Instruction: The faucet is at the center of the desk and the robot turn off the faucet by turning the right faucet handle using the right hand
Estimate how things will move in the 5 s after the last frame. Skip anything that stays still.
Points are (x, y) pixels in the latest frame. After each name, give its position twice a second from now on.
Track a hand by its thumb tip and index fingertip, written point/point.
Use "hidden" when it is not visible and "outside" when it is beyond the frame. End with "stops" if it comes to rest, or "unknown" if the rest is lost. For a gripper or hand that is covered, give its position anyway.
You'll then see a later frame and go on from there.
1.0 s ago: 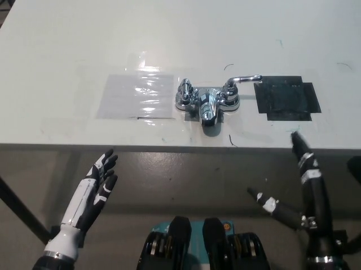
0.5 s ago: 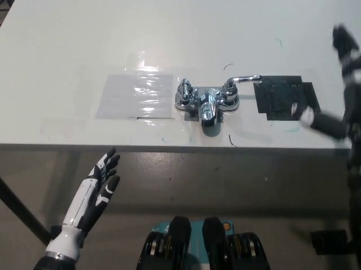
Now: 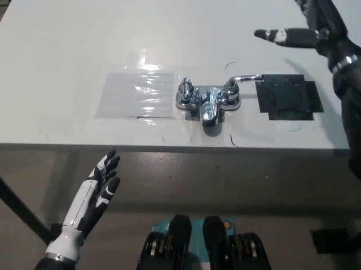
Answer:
chrome faucet handle: (241, 82) (241, 82) (241, 82) (241, 82) (241, 82) (241, 82) (241, 82) (241, 82) (237, 83) (234, 85) (232, 86)
left robot hand: (118, 178)/(115, 151) (121, 179)/(115, 152) (121, 181)/(115, 153) (122, 181)/(116, 153) (123, 182)/(118, 153) (124, 182)/(120, 153) (124, 181)/(120, 153) (126, 182)/(122, 153) (128, 182)/(123, 153) stops
right robot hand: (255, 33)/(294, 0) (234, 53)/(248, 4) (235, 80)/(243, 33) (238, 92)/(243, 47) (228, 79)/(236, 39) (225, 78)/(235, 40) (230, 88)/(242, 52) (232, 88)/(243, 52) (232, 96)/(233, 60) (227, 113)/(226, 74) (228, 120)/(226, 77)

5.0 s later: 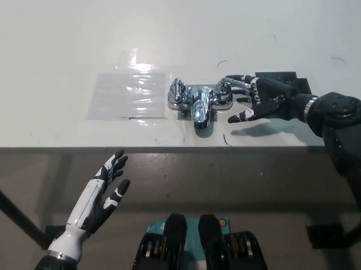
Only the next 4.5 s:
chrome faucet handle: (232, 86) (224, 84) (222, 84) (220, 87) (223, 89) (227, 88) (230, 88) stops
left robot hand: (128, 180)/(123, 150) (128, 180)/(123, 150) (126, 179)/(121, 150) (124, 179)/(120, 150) (122, 180)/(119, 151) (121, 182)/(117, 154) (119, 184)/(116, 156) (118, 183)/(115, 156) (107, 182)/(109, 152) (99, 182)/(103, 152)
right robot hand: (228, 120)/(226, 77) (212, 115)/(219, 70) (199, 105)/(215, 60) (191, 110)/(220, 65) (182, 109)/(223, 70) (207, 87)/(260, 48) (262, 74)/(328, 43) (292, 128)/(351, 104) (263, 207)/(308, 146) (256, 227)/(293, 171)

